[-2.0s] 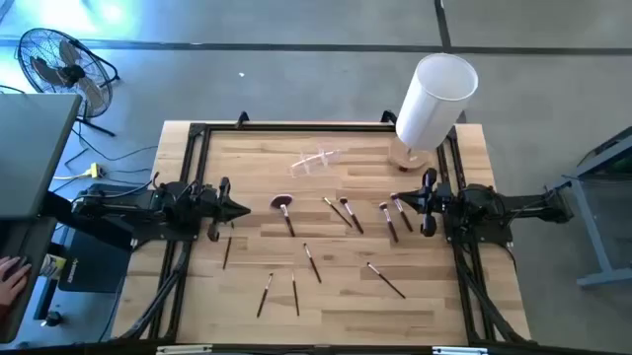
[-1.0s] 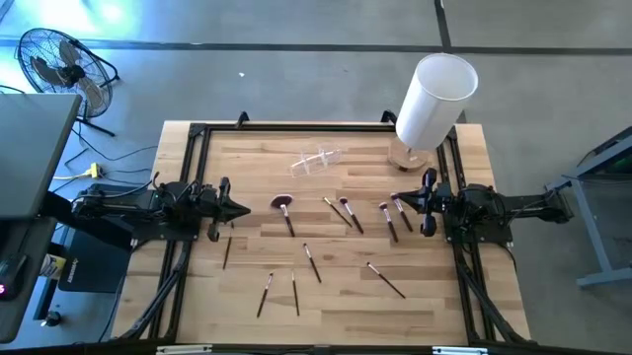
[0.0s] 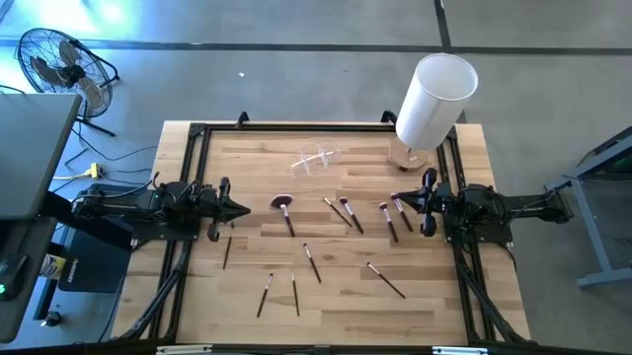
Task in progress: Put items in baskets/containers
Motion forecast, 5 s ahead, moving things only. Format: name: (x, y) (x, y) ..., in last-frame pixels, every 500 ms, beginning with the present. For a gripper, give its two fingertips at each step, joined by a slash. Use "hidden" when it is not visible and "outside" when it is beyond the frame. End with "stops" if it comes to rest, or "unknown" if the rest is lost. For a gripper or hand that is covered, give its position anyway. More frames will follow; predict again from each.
thin black makeup brush: (228, 246) (228, 246) (228, 246) (228, 246) (228, 246) (228, 246) (227, 246) (236, 234) (280, 186) (291, 145) (299, 148)
robot's left gripper: (250, 213)/(250, 213) (250, 213)/(250, 213) (250, 212)/(250, 212) (258, 199)/(258, 199) (229, 205)/(231, 206) (225, 222)/(235, 224) (227, 224)/(233, 225) (252, 219)/(252, 219) (300, 161)/(300, 161) (292, 133)/(292, 133) (301, 137)/(301, 138)

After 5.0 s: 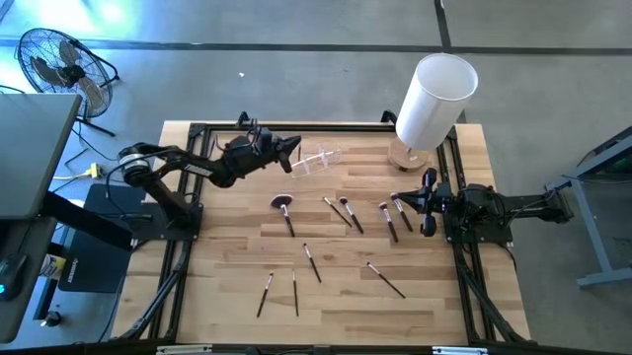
thin black makeup brush: (299, 148) (300, 158) stops
robot's left gripper: (301, 137)/(301, 138) (301, 139)/(304, 142) (296, 145)/(297, 146) (294, 207)/(294, 207) (281, 224)/(281, 224) (276, 226)/(276, 226) (276, 226)/(276, 226) (277, 216)/(277, 216) stops
robot's right gripper: (398, 196)/(398, 196) (398, 197)/(398, 197) (398, 197)/(398, 197) (399, 195)/(399, 195) (402, 196)/(402, 196) (411, 174)/(411, 174) (411, 173)/(411, 173) (398, 181)/(398, 181) (397, 203)/(398, 202) (390, 200)/(395, 197) (390, 201)/(395, 198)

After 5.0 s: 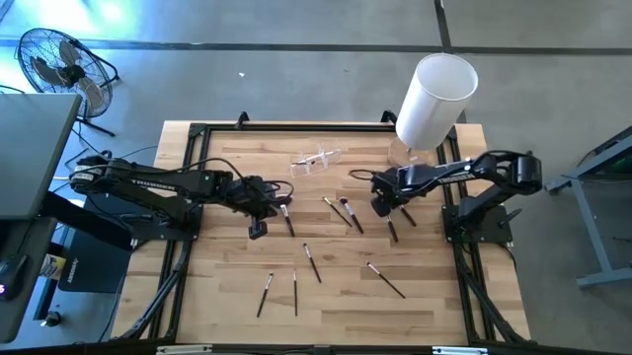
round-headed makeup brush: (403, 209) (400, 210) (369, 178) (337, 146) (329, 143) (334, 151) stops
robot's left gripper: (277, 215)/(277, 215) (279, 214)/(279, 214) (265, 205)/(265, 205) (259, 202)/(259, 202) (259, 201)/(259, 201) (262, 198)/(262, 198) (262, 192)/(268, 196) (272, 211)/(279, 210) (281, 211)/(290, 211) (281, 217)/(289, 216) (281, 211)/(286, 211)
robot's right gripper: (390, 201)/(395, 198) (388, 200)/(389, 199) (360, 169)/(360, 169) (336, 131)/(336, 131) (329, 135)/(329, 135) (329, 139)/(332, 135) (352, 151)/(356, 146) (392, 181)/(394, 179) (395, 185)/(397, 183) (395, 191)/(396, 189) (397, 192)/(399, 190)

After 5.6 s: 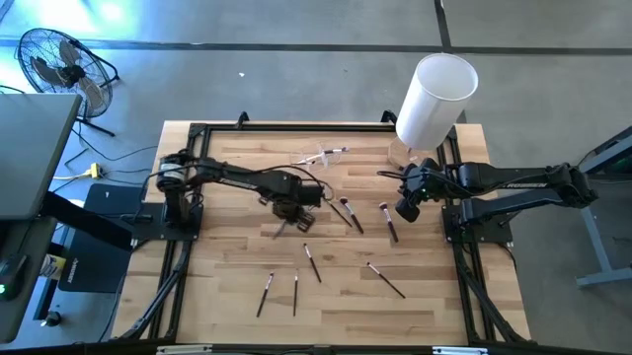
fan-shaped makeup brush: (287, 220) (297, 192) (306, 164) (316, 136) (319, 146) stops
robot's left gripper: (289, 218)/(291, 219) (296, 187)/(298, 188) (298, 140)/(299, 142) (317, 137)/(317, 138) (314, 137)/(317, 144) (301, 135)/(301, 135) (282, 193)/(282, 193) (277, 234)/(277, 234) (275, 239)/(275, 239) (254, 230)/(254, 230) (254, 233)/(254, 233)
robot's right gripper: (398, 192)/(399, 190) (393, 189)/(395, 187) (376, 173)/(378, 171) (370, 171)/(372, 170) (369, 169)/(371, 168) (369, 170)/(371, 169) (370, 170)/(371, 168) (368, 188)/(368, 186) (366, 212)/(366, 212) (362, 240)/(362, 240) (369, 261)/(373, 256)

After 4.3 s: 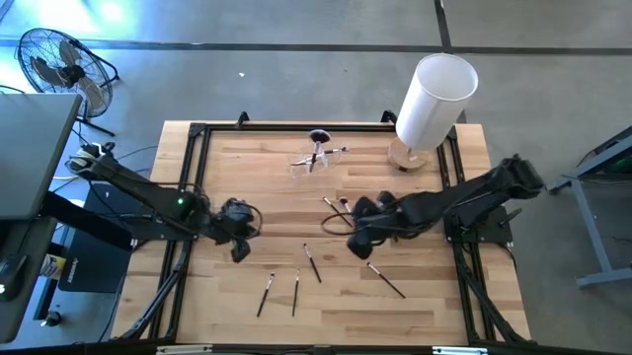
long slim makeup brush: (386, 280) (386, 280) (386, 280) (386, 280) (381, 274) (361, 246) (329, 192) (328, 143) (329, 139) (327, 143) (326, 145)
robot's left gripper: (260, 233)/(260, 233) (253, 232)/(253, 232) (254, 233)/(254, 233) (254, 234)/(254, 234) (254, 234)/(254, 234) (253, 236)/(253, 236) (259, 228)/(259, 228) (263, 213)/(263, 213) (268, 212)/(268, 212) (271, 219)/(272, 221) (272, 221)/(275, 228)
robot's right gripper: (359, 225)/(359, 225) (372, 254)/(375, 250) (371, 266)/(374, 260) (367, 266)/(370, 262) (361, 256)/(361, 256) (357, 246)/(357, 246) (320, 191)/(320, 191) (329, 121)/(329, 121) (327, 127)/(327, 127) (327, 136)/(329, 132) (341, 146)/(344, 141)

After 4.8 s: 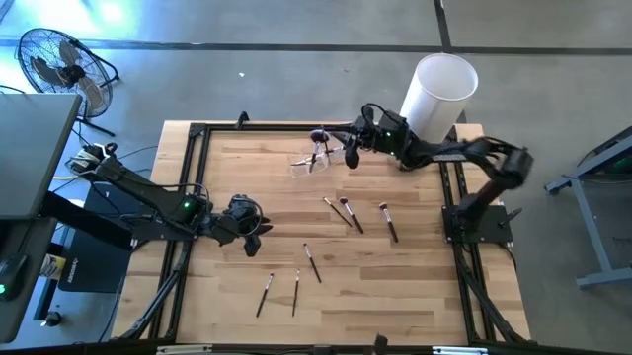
small-tipped makeup brush: (265, 295) (265, 295) (265, 295) (265, 295) (271, 271) (282, 231) (300, 168) (298, 150) (297, 153) (299, 158) (301, 161)
robot's left gripper: (270, 221)/(273, 227) (276, 228)/(280, 234) (273, 259)/(279, 263) (268, 272)/(275, 276) (276, 277)/(277, 277) (304, 218)/(304, 218) (304, 156)/(304, 156) (299, 136)/(299, 136) (300, 140)/(302, 144) (297, 135)/(299, 143) (292, 138)/(295, 146)
robot's right gripper: (331, 134)/(334, 128) (365, 176)/(366, 175) (386, 210)/(386, 209) (386, 215)/(387, 214) (386, 215)/(386, 215) (383, 217)/(383, 217) (368, 201)/(368, 201) (368, 167)/(368, 167) (367, 167)/(369, 165) (366, 174)/(370, 171) (380, 194)/(384, 192)

